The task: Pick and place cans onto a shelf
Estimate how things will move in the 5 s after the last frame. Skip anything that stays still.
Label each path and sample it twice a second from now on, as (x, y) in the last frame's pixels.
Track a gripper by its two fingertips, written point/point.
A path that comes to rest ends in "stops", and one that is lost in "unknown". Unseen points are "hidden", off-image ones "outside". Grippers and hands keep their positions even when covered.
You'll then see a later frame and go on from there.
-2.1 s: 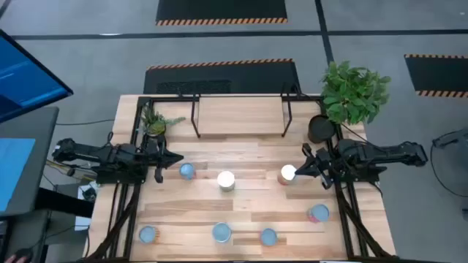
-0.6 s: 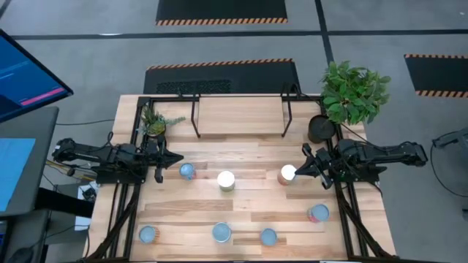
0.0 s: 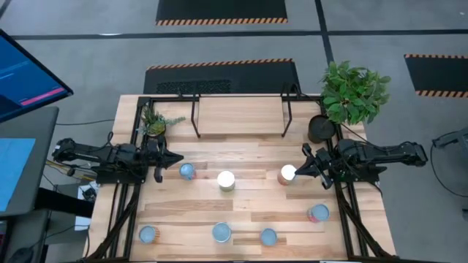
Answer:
robot's left gripper: (184, 158)/(184, 158) (183, 148)/(183, 148) (183, 147)/(183, 147) (183, 149)/(183, 149) (182, 147)/(182, 147) (181, 146)/(181, 146) (172, 140)/(172, 140) (176, 141)/(176, 141) (210, 149)/(210, 149) (232, 165)/(232, 169) (224, 164)/(225, 173)
robot's right gripper: (295, 174)/(294, 173) (295, 173)/(294, 172) (296, 172)/(295, 170) (300, 161)/(299, 160) (312, 155)/(310, 155) (323, 170)/(320, 169) (293, 189)/(291, 188) (271, 176)/(270, 174) (264, 168)/(264, 167) (268, 181)/(267, 180) (269, 185)/(268, 184)

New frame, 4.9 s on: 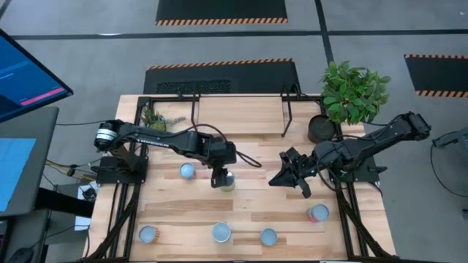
green-labelled can: (227, 181) (227, 181) (229, 181) (229, 181) (225, 179) (225, 146) (212, 113) (211, 114) (211, 114) (211, 116) hidden
robot's left gripper: (227, 164)/(228, 172) (223, 163)/(223, 171) (223, 165)/(224, 174) (223, 171)/(223, 174) (224, 172)/(224, 172) (223, 138)/(223, 138) (209, 105)/(209, 105) (208, 106)/(208, 106) (208, 106)/(208, 106) (207, 101)/(208, 104) (215, 121)/(215, 124)

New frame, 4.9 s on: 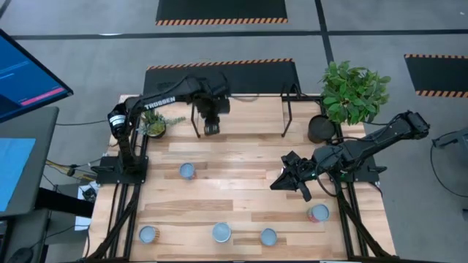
robot's left gripper: (217, 122)/(217, 124) (211, 122)/(211, 125) (211, 114)/(211, 117) (205, 107)/(206, 110) (206, 117)/(207, 119) (216, 175)/(215, 177) (228, 196)/(228, 200) (220, 210)/(222, 218) (217, 218)/(219, 227) stops
robot's right gripper: (271, 189)/(270, 188) (271, 189)/(270, 188) (271, 189)/(270, 188) (271, 189)/(270, 188) (271, 189)/(270, 188) (271, 190)/(271, 188) (272, 190)/(271, 189) (276, 197)/(275, 195) (279, 202)/(278, 201) stops

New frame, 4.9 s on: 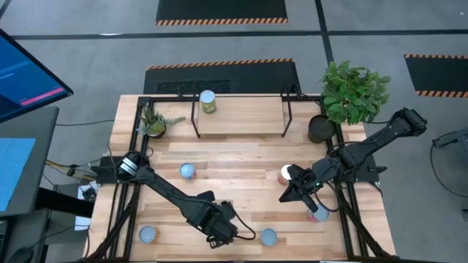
blue-labelled can: hidden hidden (222, 207) (225, 149) (218, 120) (214, 118) (211, 117) stops
robot's left gripper: (216, 216)/(218, 224) (217, 221)/(217, 221) (219, 193)/(219, 193) (225, 145)/(225, 145) (216, 116)/(216, 116) (211, 108)/(211, 108) (209, 110)/(209, 110) stops
robot's right gripper: (280, 203)/(279, 201) (280, 203)/(279, 201) (280, 203)/(279, 201) (280, 203)/(279, 202) (278, 202)/(278, 200) (272, 192)/(272, 191) (272, 191)/(272, 190) (272, 192)/(272, 191) (271, 189)/(271, 188) (271, 189)/(270, 188) (275, 197)/(274, 196)

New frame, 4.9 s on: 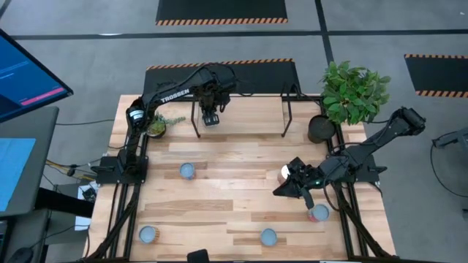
orange-labelled can: (287, 175) (287, 175) (287, 175) (287, 175) (287, 175) (287, 175) (287, 175) (287, 175) (263, 168) (239, 161) (239, 161)
robot's left gripper: (208, 111)/(208, 111) (207, 109)/(207, 110) (207, 108)/(207, 111) (219, 125)/(219, 127) (248, 161)/(248, 164) (231, 166)/(231, 166) (216, 166)/(216, 166) (210, 157)/(210, 157) stops
robot's right gripper: (274, 195)/(273, 193) (277, 201)/(277, 199) (278, 202)/(278, 201) (278, 202)/(278, 201) (287, 216)/(287, 214) (302, 201)/(303, 201) (300, 189)/(300, 189) (311, 187)/(312, 186) (284, 174)/(285, 174) (276, 184)/(277, 183) (320, 223)/(320, 222)

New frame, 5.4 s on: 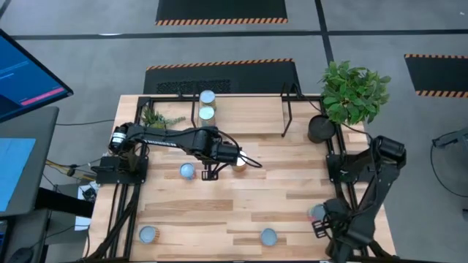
pink-labelled can: (318, 213) (303, 200) (274, 166) (270, 164) (259, 161) stops
robot's left gripper: (213, 155)/(213, 155) (214, 154)/(214, 154) (214, 154)/(214, 154) (213, 153)/(213, 153) (209, 148)/(209, 148) (207, 146)/(207, 146) (208, 146)/(208, 146) (208, 147)/(208, 147) (223, 149)/(223, 149) (238, 152)/(239, 154) (236, 149)/(236, 155)
robot's right gripper: (334, 220)/(335, 220) (310, 203)/(310, 203) (285, 180)/(286, 179) (280, 165)/(281, 165) (265, 172)/(265, 171) (277, 178)/(278, 177) (264, 190)/(265, 189) (264, 183)/(264, 183) (275, 181)/(275, 180) (278, 184)/(278, 184) (278, 184)/(278, 184)

